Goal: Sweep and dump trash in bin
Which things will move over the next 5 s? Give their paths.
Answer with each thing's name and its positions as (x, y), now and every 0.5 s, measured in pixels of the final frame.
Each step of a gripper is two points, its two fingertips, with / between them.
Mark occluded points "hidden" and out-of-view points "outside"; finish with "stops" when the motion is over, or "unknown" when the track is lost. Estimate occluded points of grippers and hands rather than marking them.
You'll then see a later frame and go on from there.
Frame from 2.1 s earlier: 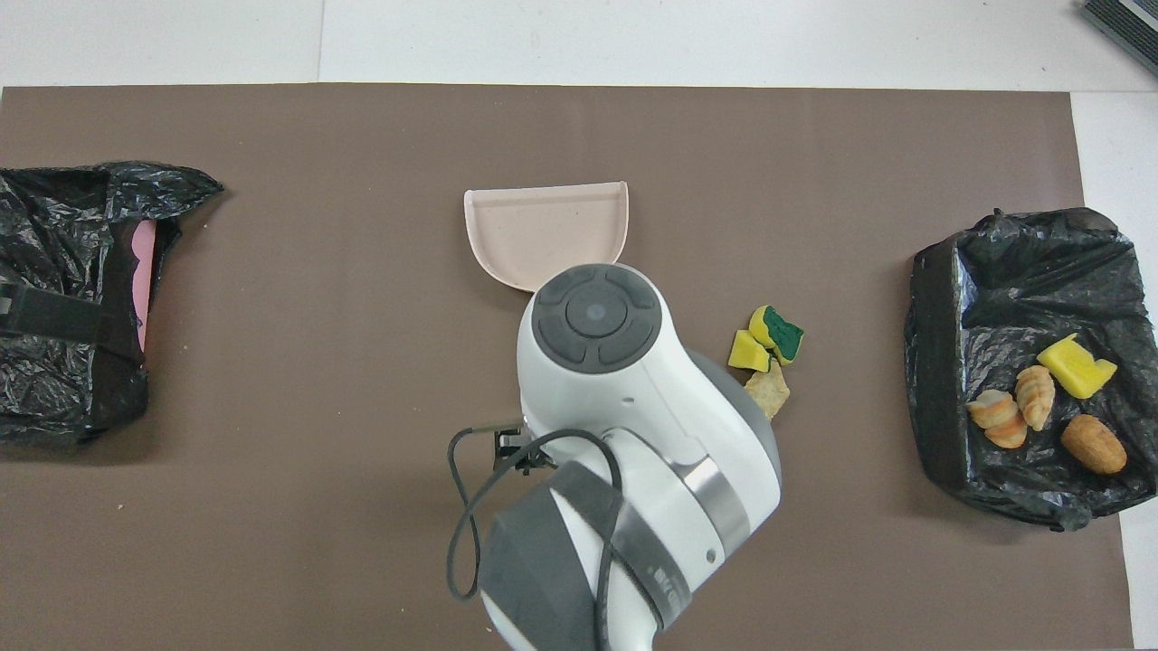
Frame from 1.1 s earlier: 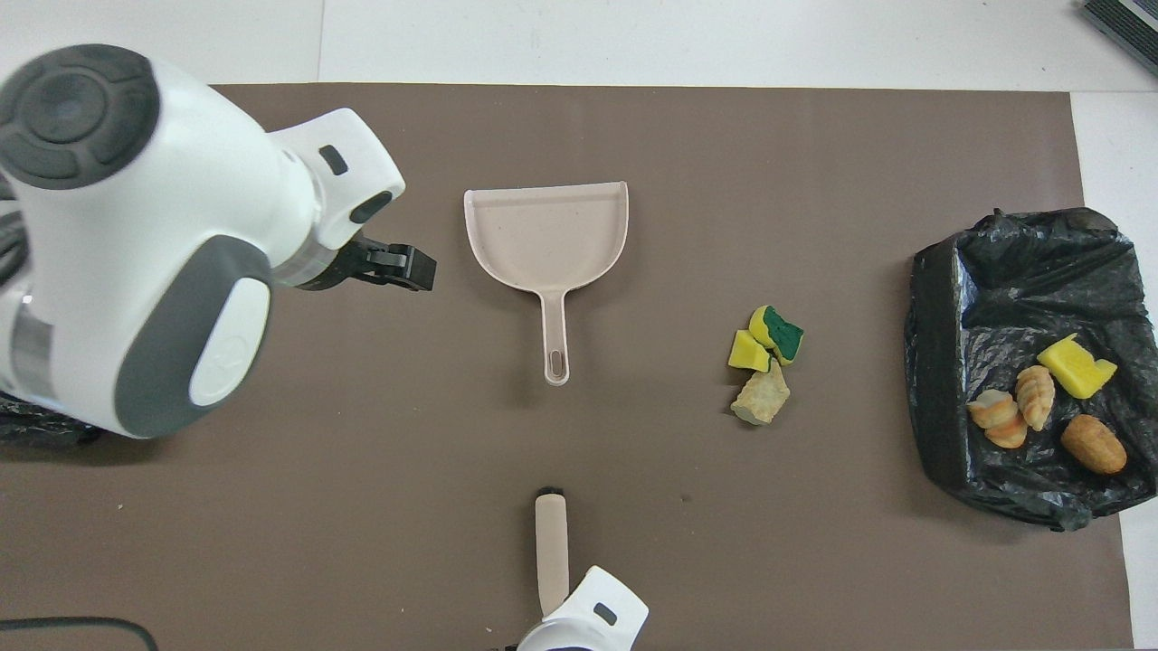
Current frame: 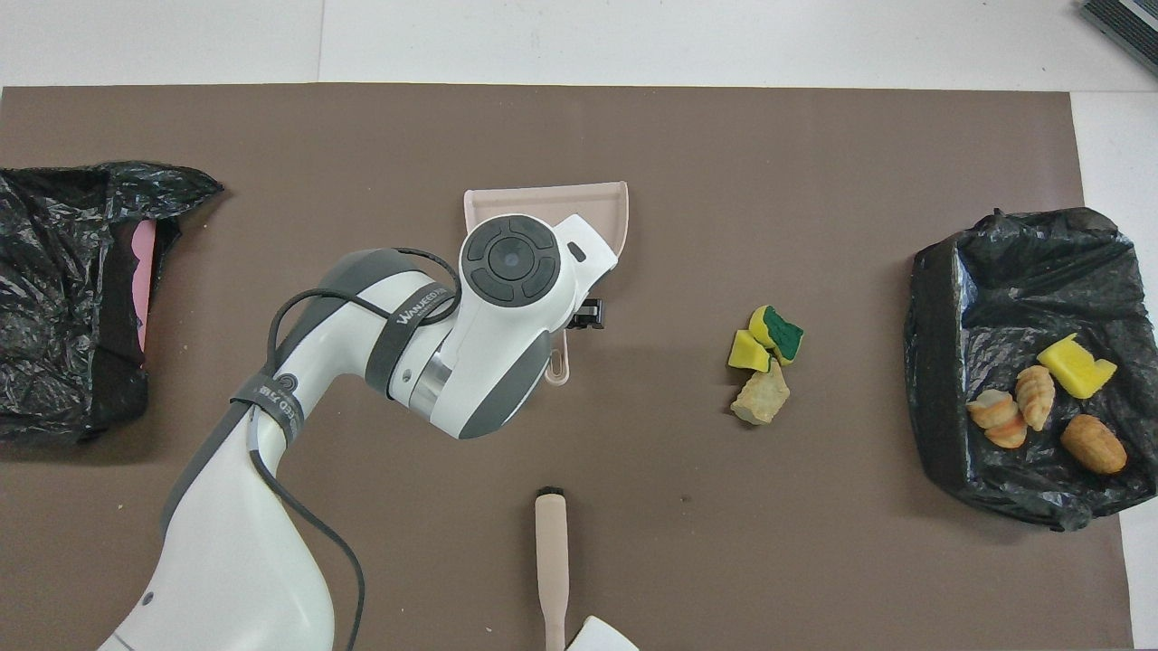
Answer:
beige dustpan: (548, 250) (548, 250) (548, 250) (570, 253) (573, 273) (578, 319) (579, 362) (585, 380) (593, 400) (587, 400) (570, 378)
beige hand brush: (552, 582) (548, 582) (552, 572) (593, 539) (690, 474) (800, 406) (854, 395) (803, 415) (706, 438) (672, 444) (686, 466)
green and yellow sponge piece: (776, 333) (776, 333) (776, 333) (776, 333) (776, 333) (776, 333) (776, 333) (739, 344) (662, 365) hidden (573, 350)
small yellow sponge piece: (747, 353) (747, 353) (747, 353) (747, 353) (747, 353) (747, 353) (747, 353) (719, 366) (653, 392) hidden (550, 365)
striped bread piece: (760, 394) (760, 394) (760, 394) (760, 394) (760, 394) (760, 394) (760, 394) (739, 403) (670, 430) (619, 439) (592, 414)
robot's left gripper: (577, 318)/(508, 314) (587, 330)/(520, 326) (578, 330)/(531, 327) (567, 336)/(544, 332) (527, 360)/(506, 347) (498, 373)/(485, 353) (487, 402)/(480, 378) (490, 414)/(484, 391) (499, 434)/(494, 411) (494, 441)/(489, 418) (472, 419)/(466, 396)
robot's right gripper: outside outside outside (625, 624)/(606, 631) (721, 557)/(701, 563) (824, 484)/(803, 486) (889, 469)/(868, 473) (848, 481)/(829, 487) (724, 514)/(706, 518) (693, 529)/(674, 533) (718, 544)/(696, 546)

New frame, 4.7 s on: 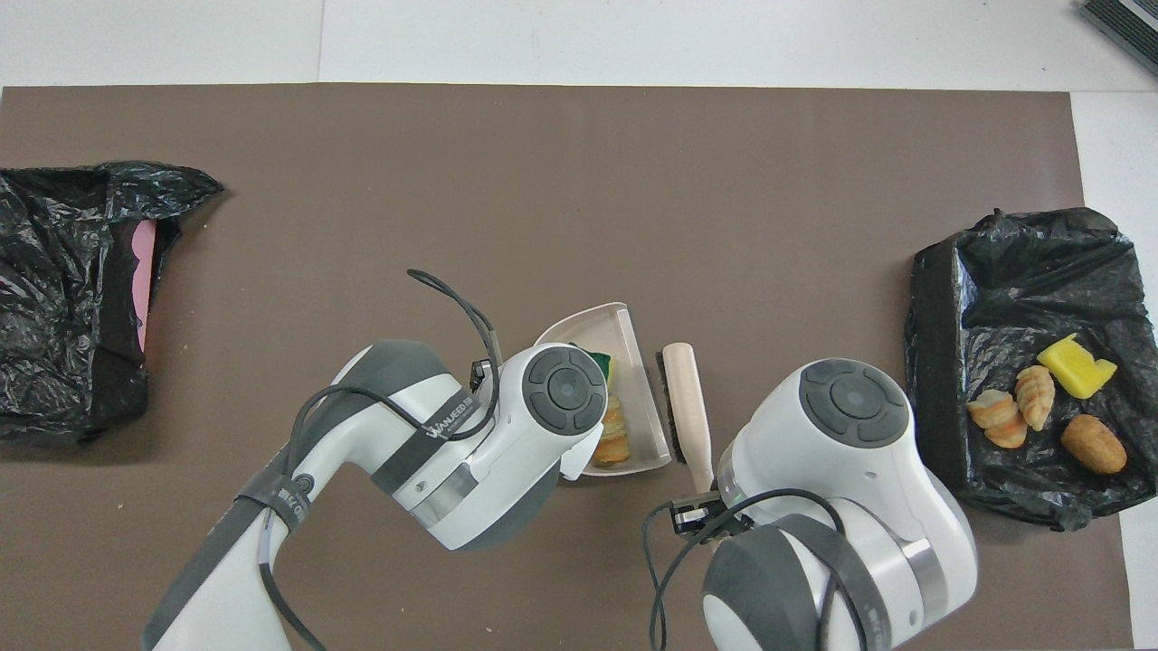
beige dustpan: (579, 396) (561, 362) (436, 306) (218, 263) (49, 252) hidden hidden hidden hidden hidden (150, 281)
beige hand brush: (693, 441) (681, 487) (646, 513) (627, 532) (603, 545) stops
green and yellow sponge piece: (588, 369) (560, 333) (444, 275) (218, 236) (38, 227) hidden hidden hidden (27, 284) hidden hidden
small yellow sponge piece: hidden (550, 365) (432, 311) (216, 274) (26, 268) hidden hidden hidden hidden hidden hidden
striped bread piece: (608, 432) (578, 399) (464, 347) (266, 301) (83, 292) hidden hidden (13, 349) (22, 348) stops
robot's left gripper: (486, 433)/(481, 410) (449, 399)/(444, 375) (317, 354)/(309, 327) (99, 356)/(81, 332) outside outside outside outside outside outside (4, 352)/outside
robot's right gripper: (722, 527)/(702, 531) (696, 568)/(674, 569) (665, 605)/(643, 606) (642, 626)/(620, 627) (613, 634)/(593, 635) (614, 631)/(595, 631) (623, 622)/(579, 624) (654, 522)/(580, 519) (736, 423)/(657, 417) (895, 340)/(810, 328) (1086, 318)/(991, 307)

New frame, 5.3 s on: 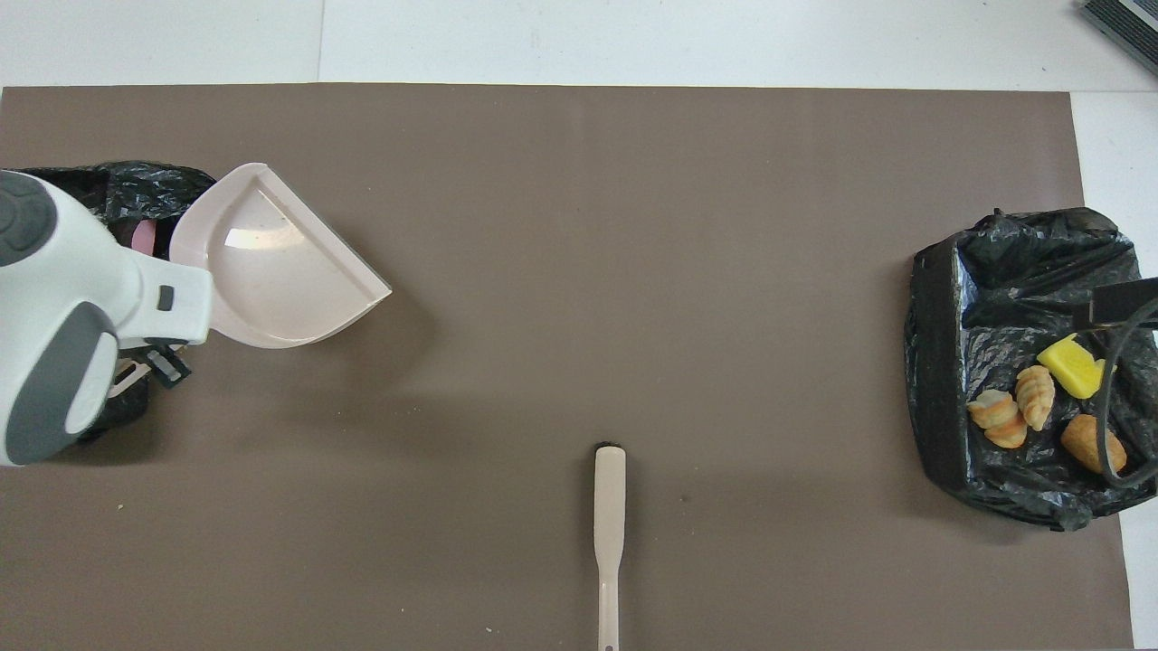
beige dustpan: (264, 269) (409, 264) (506, 241) (551, 227) (570, 232) (585, 239) (601, 244) (612, 251) stops
robot's left gripper: (158, 360)/(139, 339) (378, 378)/(353, 369) (517, 354)/(491, 350) (555, 324)/(531, 323) (586, 324)/(563, 324) (600, 328)/(577, 329) (621, 335)/(598, 336) (633, 322)/(577, 323) (509, 261)/(424, 259) (304, 272)/(196, 264) (181, 306)/(64, 298)
robot's right gripper: outside/(1079, 314) outside/(1088, 316) outside/(1087, 320) outside/(1087, 323) outside/(1083, 335) outside/(1083, 336) outside/(1065, 341) outside/(1067, 349) outside/(1068, 327) stops

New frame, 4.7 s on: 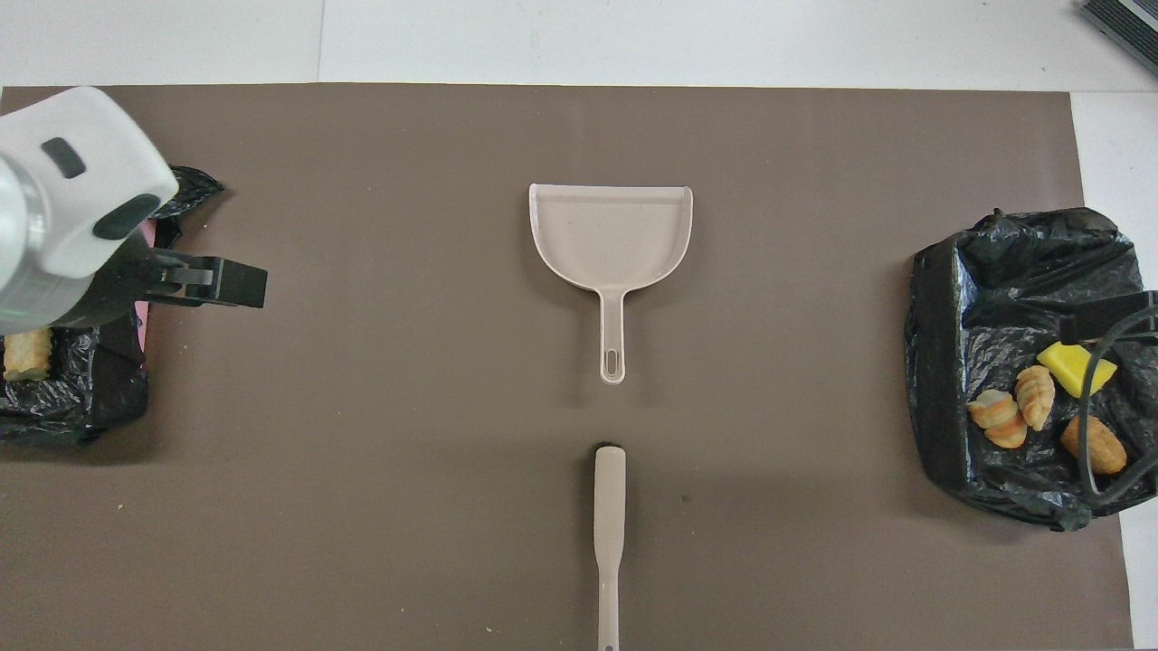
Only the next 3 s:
robot's left gripper: (247, 291)/(133, 282) (164, 309)/(48, 303) (108, 315)/outside (99, 331)/outside (91, 360)/outside (93, 334)/outside (87, 333)/outside

